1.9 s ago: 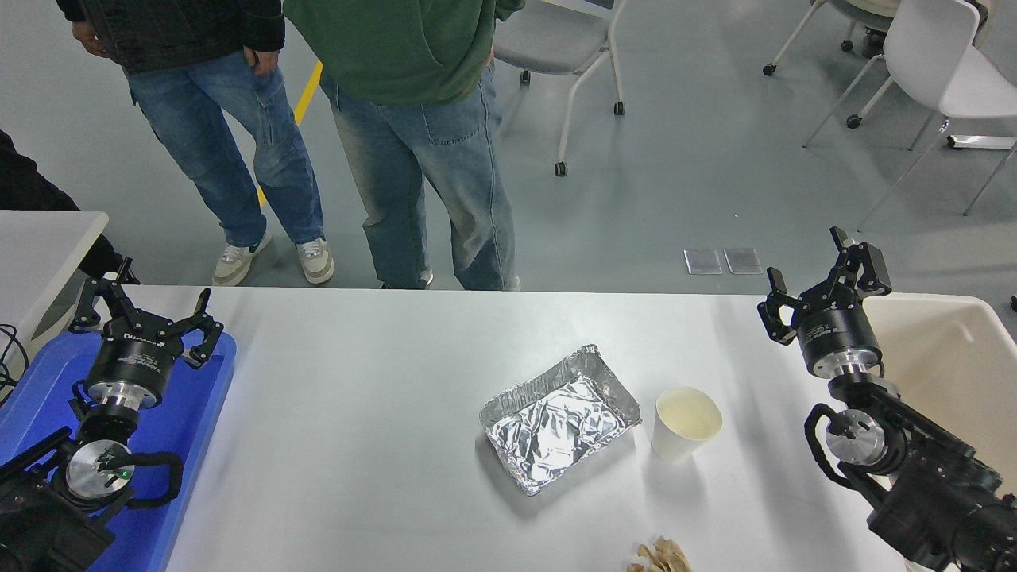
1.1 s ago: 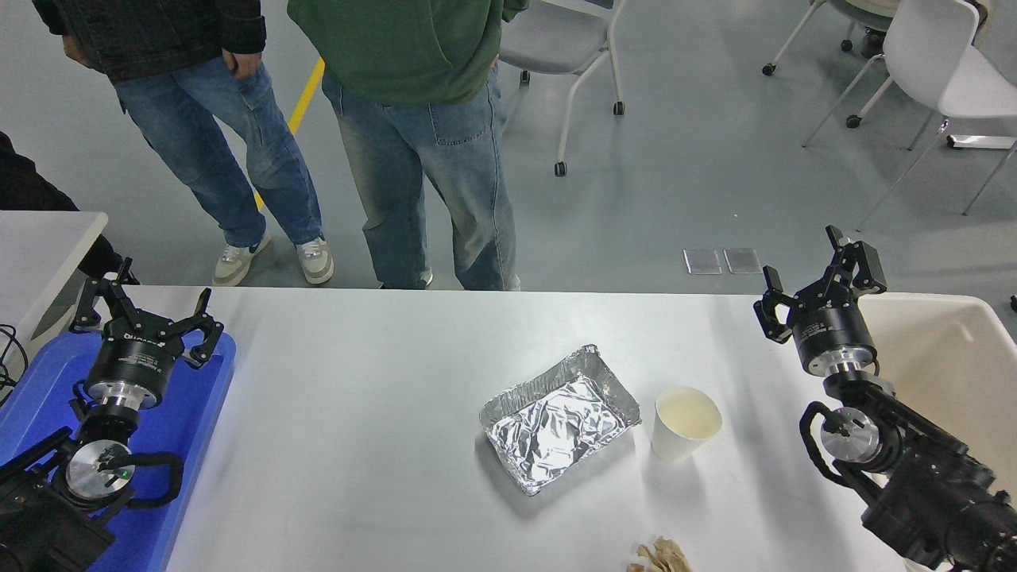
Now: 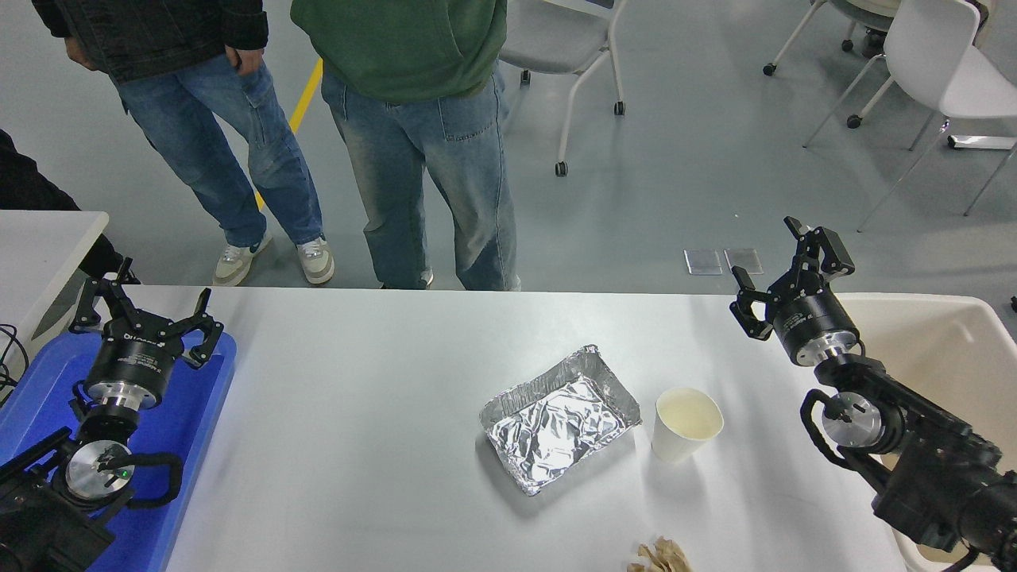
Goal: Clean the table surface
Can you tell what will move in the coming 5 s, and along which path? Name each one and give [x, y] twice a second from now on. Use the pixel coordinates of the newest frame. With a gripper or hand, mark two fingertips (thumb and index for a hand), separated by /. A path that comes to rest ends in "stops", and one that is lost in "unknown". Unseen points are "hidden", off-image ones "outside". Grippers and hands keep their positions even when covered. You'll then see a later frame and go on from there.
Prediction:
white paper cup: [685, 424] [685, 424] [685, 424] [685, 424] [685, 424] [685, 424] [685, 424] [685, 424] [686, 424] [689, 418] [710, 393]
right gripper: [734, 268]/[787, 219] [742, 278]/[785, 221] [728, 312]/[741, 247] [713, 362]/[715, 335] [699, 394]/[696, 384] [671, 397]/[669, 388] [691, 410]/[688, 399] [694, 419]/[690, 411] [705, 423]/[700, 413] [715, 420]/[710, 409] [741, 394]/[733, 383]
left hand: [87, 59]/[94, 70] [91, 60]/[97, 71] [94, 60]/[100, 71] [89, 61]/[96, 73] [89, 64]/[95, 75] [89, 62]/[95, 73] [94, 65]/[100, 76] [81, 56]/[91, 70] [109, 43]/[117, 52] [126, 35]/[132, 42] [125, 35]/[131, 43]
right hand: [232, 64]/[243, 73] outside outside outside [281, 3]/[286, 13] [182, 6]/[190, 24] [190, 20]/[222, 41] [155, 53]/[172, 80] [131, 26]/[153, 41] [115, 8]/[140, 16] [114, 8]/[139, 16]

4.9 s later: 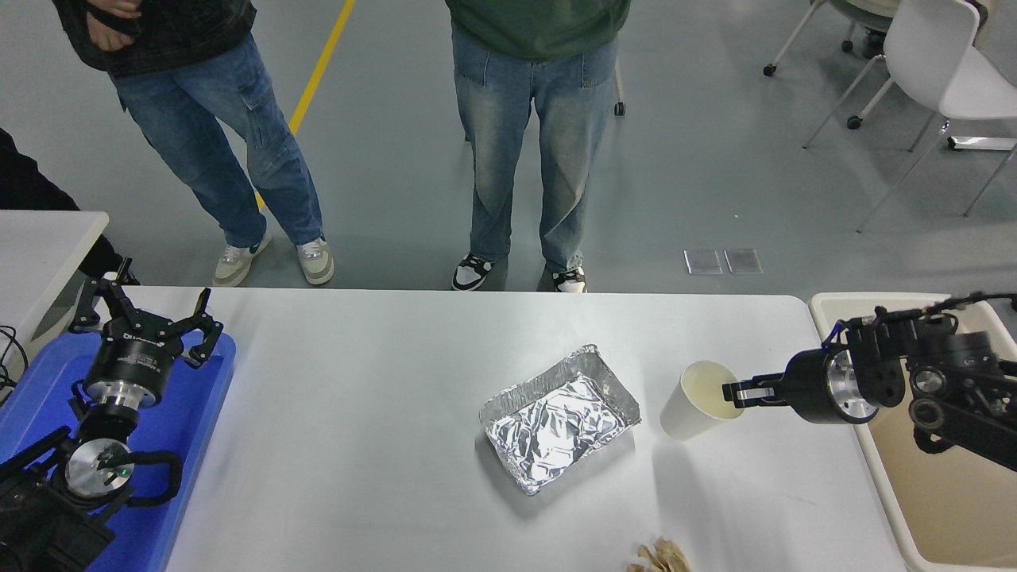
white paper cup: [701, 399] [748, 371] [814, 336] [869, 305] [934, 292] [975, 338] [986, 393] [980, 407] [973, 407] [973, 408] hidden
right gripper: [731, 400]/[723, 389] [782, 367]/[773, 360] [857, 336]/[847, 329] [916, 307]/[907, 301] [983, 300]/[974, 295] outside outside [982, 419]/[977, 411] [978, 421]/[974, 413] [972, 423]/[969, 415] [967, 421]/[964, 412]
left hand: [124, 35]/[130, 43] [127, 35]/[133, 43] [155, 33]/[139, 59] outside outside outside outside outside outside outside outside
right hand: [113, 8]/[138, 16] [117, 8]/[142, 16] outside [269, 32]/[273, 43] [255, 51]/[263, 61] [232, 63]/[243, 72] [223, 64]/[234, 74] stops

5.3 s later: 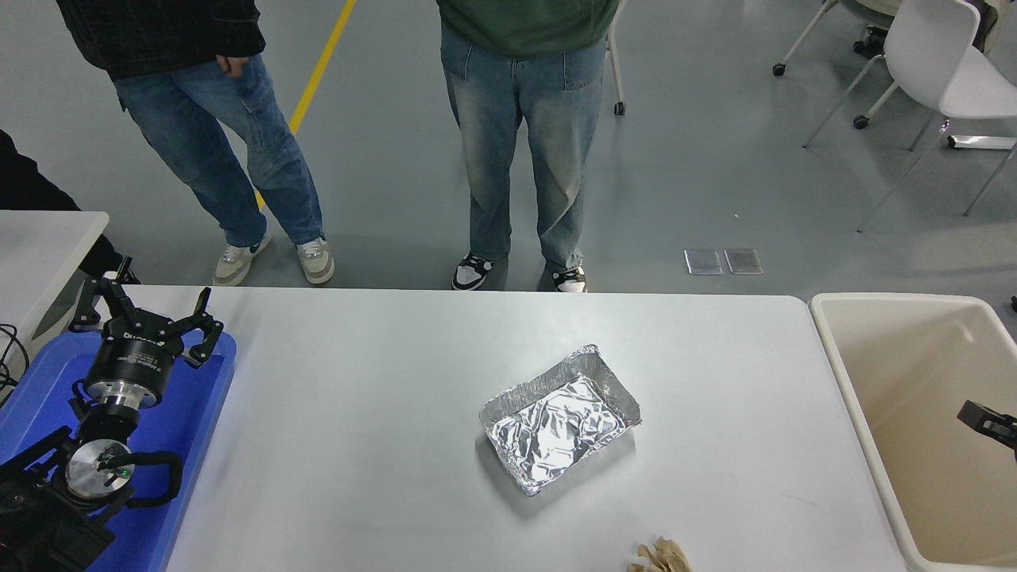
right gripper: [965, 419]/[961, 410] [976, 408]/[972, 397] [993, 383]/[988, 372] [1004, 342]/[1004, 310] [963, 322]/[987, 259] [861, 276]/[919, 218] [783, 268]/[847, 216] [765, 261]/[833, 212] [749, 258]/[812, 209] [701, 293]/[732, 239] [640, 348]/[622, 291]

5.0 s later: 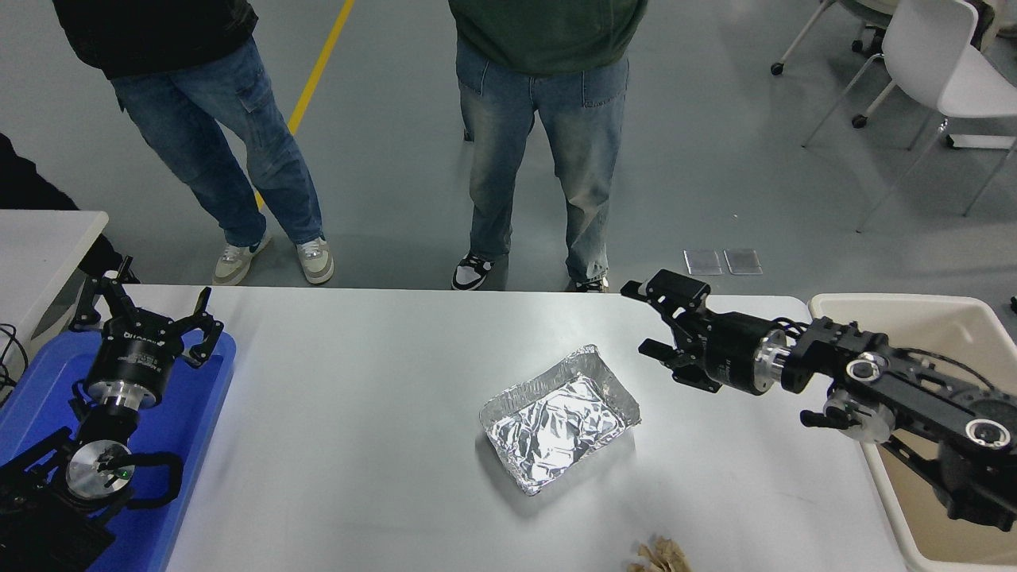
aluminum foil tray: [559, 419] [559, 419] [559, 419] [559, 419] [559, 419] [559, 419] [554, 414] [554, 401] [568, 387] [591, 364] [655, 303]
right gripper: [640, 348]/[623, 289] [600, 370]/[593, 362] [615, 394]/[608, 379] [605, 403]/[598, 385] [599, 407]/[593, 386] [607, 422]/[602, 402] [620, 415]/[615, 399] [622, 406]/[617, 392] [639, 394]/[632, 380] [666, 373]/[658, 362] [734, 320]/[725, 309]
left hand: outside outside outside outside [56, 5]/[54, 11] [183, 27]/[186, 54] [209, 19]/[209, 44] [206, 17]/[206, 40] [196, 18]/[197, 38] [202, 32]/[206, 45] [201, 35]/[206, 46]
right hand: outside outside outside outside [75, 6]/[92, 13] [393, 14]/[427, 41] outside outside outside outside outside

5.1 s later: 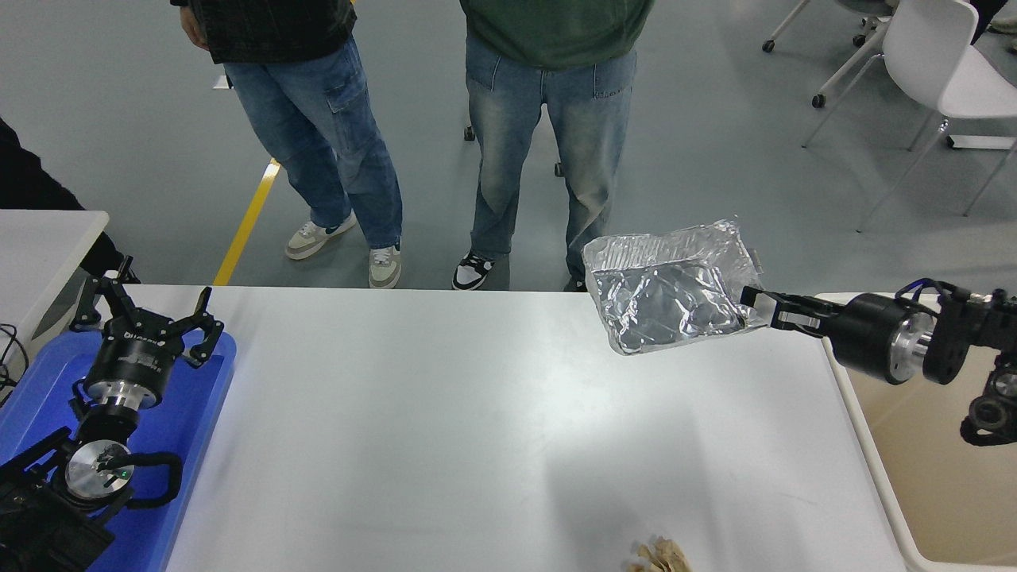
aluminum foil tray: [674, 286] [776, 256] [896, 263] [984, 309] [995, 357] [978, 394] [972, 411] [975, 405] hidden hidden hidden
right gripper: [753, 305]/[744, 294] [855, 284]/[848, 274] [923, 281]/[915, 272] outside outside outside outside [1015, 466]/[1011, 457] [1011, 494]/[1009, 448] [1007, 523]/[1009, 440] outside
left hand: [200, 35]/[205, 46] [209, 36]/[213, 47] [211, 35]/[215, 46] [211, 32]/[215, 43] [211, 34]/[216, 45] [179, 36]/[188, 48] [122, 35]/[140, 48] outside outside outside outside
right hand: outside [329, 49]/[302, 64] outside [322, 74]/[330, 92] [303, 69]/[312, 83] [297, 60]/[307, 79] outside outside outside outside outside

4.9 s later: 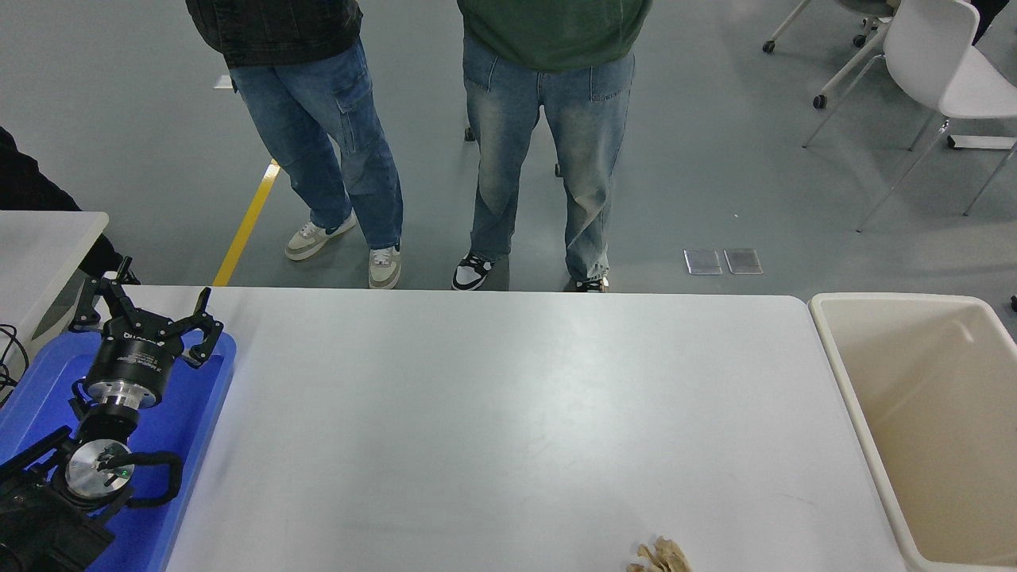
right gripper: outside outside [966, 323]/[1012, 264] [881, 293]/[942, 243] [807, 274]/[876, 234] [789, 269]/[859, 231] [778, 269]/[846, 230] [774, 266]/[837, 220] [761, 266]/[810, 206] [764, 308]/[780, 245] [774, 350]/[760, 289]
left hand: outside outside [48, 3]/[35, 8] [105, 24]/[84, 31] [195, 46]/[192, 60] [214, 48]/[214, 63] [210, 51]/[207, 65] [188, 55]/[182, 73] [195, 53]/[203, 66] [211, 50]/[214, 64] [211, 49]/[214, 64]
right hand: outside outside [329, 38]/[343, 49] [320, 54]/[331, 64] [325, 65]/[335, 73] stops

